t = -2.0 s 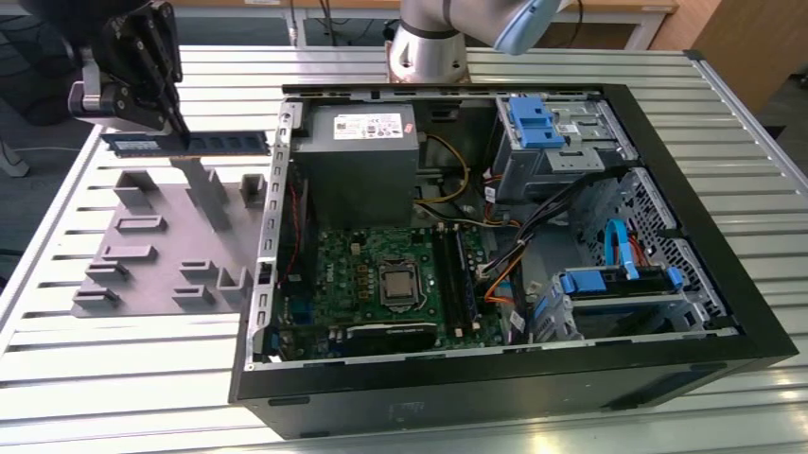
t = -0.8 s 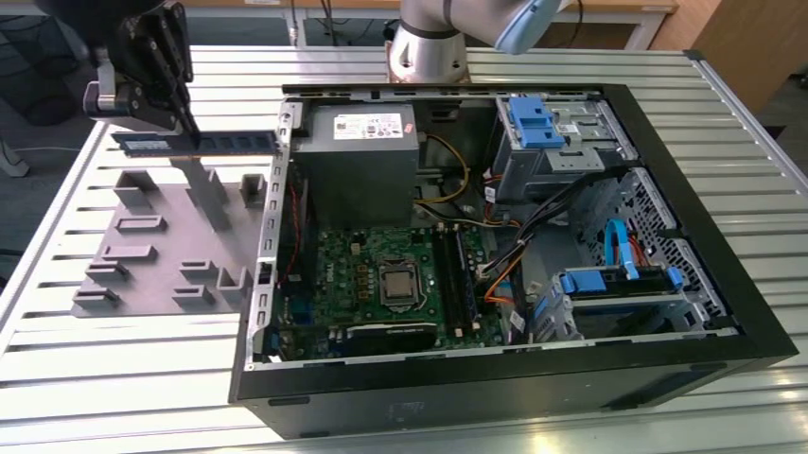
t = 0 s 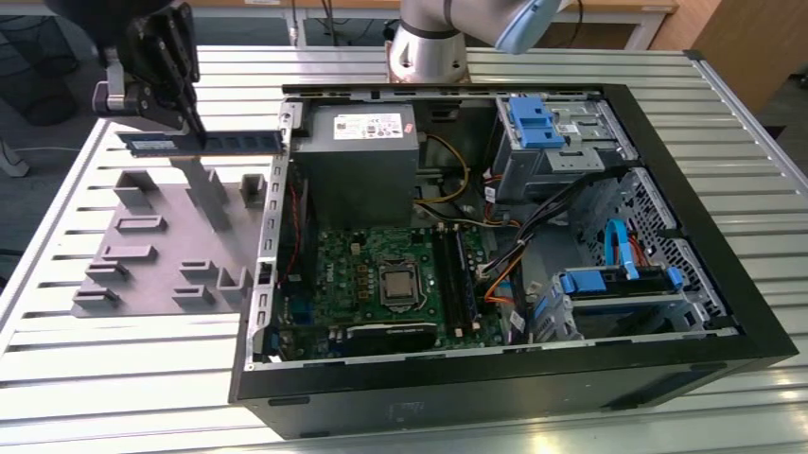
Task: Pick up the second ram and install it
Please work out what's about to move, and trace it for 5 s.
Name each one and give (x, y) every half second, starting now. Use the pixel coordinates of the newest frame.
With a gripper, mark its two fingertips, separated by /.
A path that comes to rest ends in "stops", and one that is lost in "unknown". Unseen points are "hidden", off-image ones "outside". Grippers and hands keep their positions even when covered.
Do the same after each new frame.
blue RAM stick: (202, 144) (207, 144) (212, 144) (218, 143) (225, 143) (231, 143) (238, 143) (245, 143) (251, 143) (259, 143) (266, 143)
gripper: (197, 150)/(196, 153) (201, 149)/(200, 153) (207, 149)/(206, 153) (212, 149)/(211, 152) (218, 149)/(217, 152) (225, 149)/(224, 152) (231, 149)/(231, 152) (238, 149)/(238, 152) (245, 149)/(244, 152) (252, 149)/(251, 152) (259, 148)/(258, 152)

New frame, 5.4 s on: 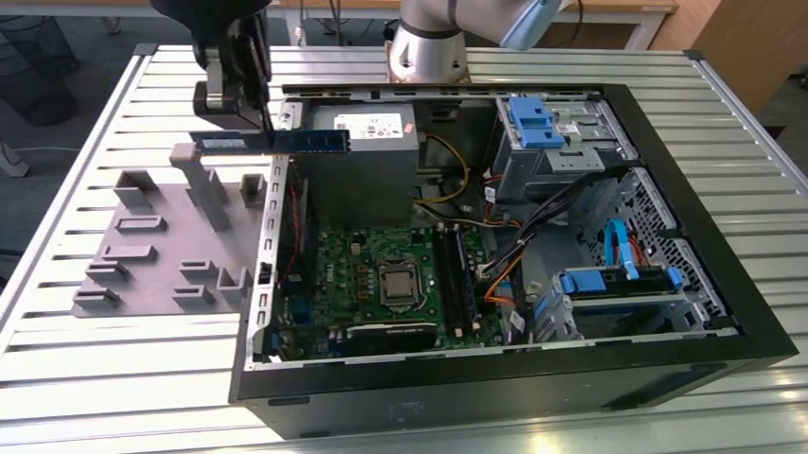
blue RAM stick: (271, 143) (279, 142) (286, 142) (293, 142) (300, 141) (310, 141) (322, 141) (335, 141) (348, 141) (363, 140) (378, 140)
gripper: (264, 148)/(263, 152) (270, 148)/(270, 151) (277, 148)/(276, 151) (284, 148)/(283, 151) (291, 148)/(291, 151) (301, 148)/(300, 151) (313, 147)/(313, 151) (326, 147)/(326, 150) (340, 147)/(340, 150) (355, 147)/(355, 150) (370, 146)/(370, 149)

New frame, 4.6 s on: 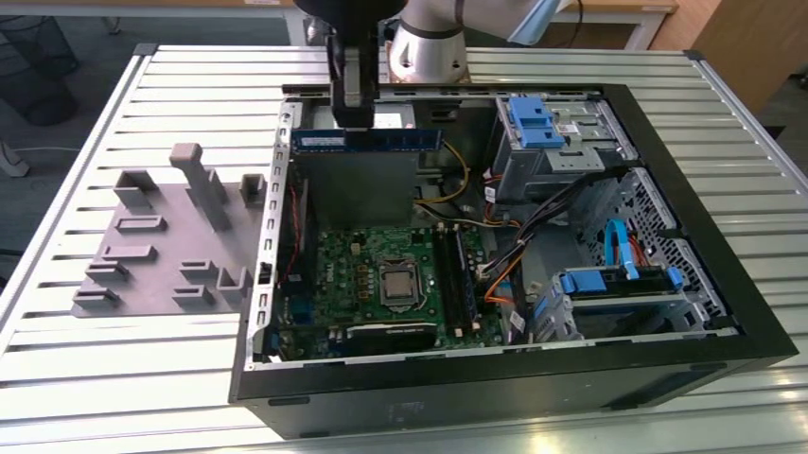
blue RAM stick: (366, 140) (381, 140) (396, 140) (411, 140) (426, 140) (441, 140) (456, 139) (467, 139) stops
gripper: (358, 147)/(358, 150) (372, 146)/(372, 149) (386, 146)/(386, 149) (400, 146)/(400, 149) (413, 146)/(414, 149) (427, 145)/(427, 148) (447, 145)/(448, 148) (455, 145)/(455, 148) stops

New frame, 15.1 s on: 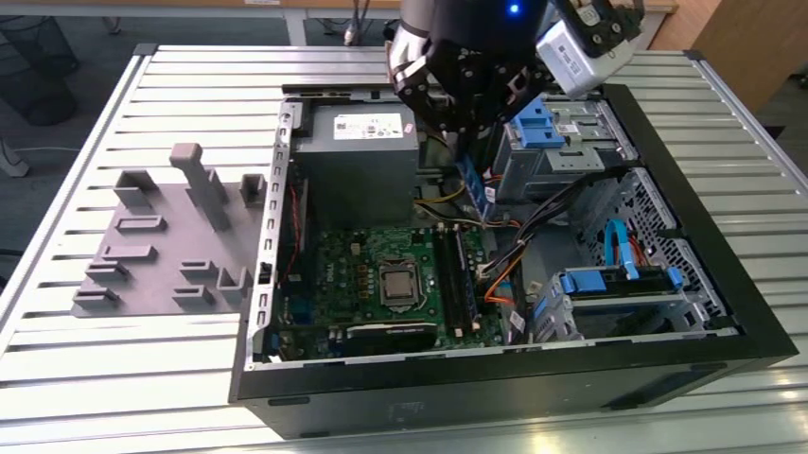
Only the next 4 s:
blue RAM stick: (465, 158) (463, 160) (462, 165) (462, 169) (462, 174) (463, 180) (465, 186) stops
gripper: (462, 161)/(458, 161) (463, 164)/(459, 164) (460, 165)/(456, 165) (459, 167)/(456, 167) (461, 171)/(457, 171) (463, 176)/(459, 176) stops

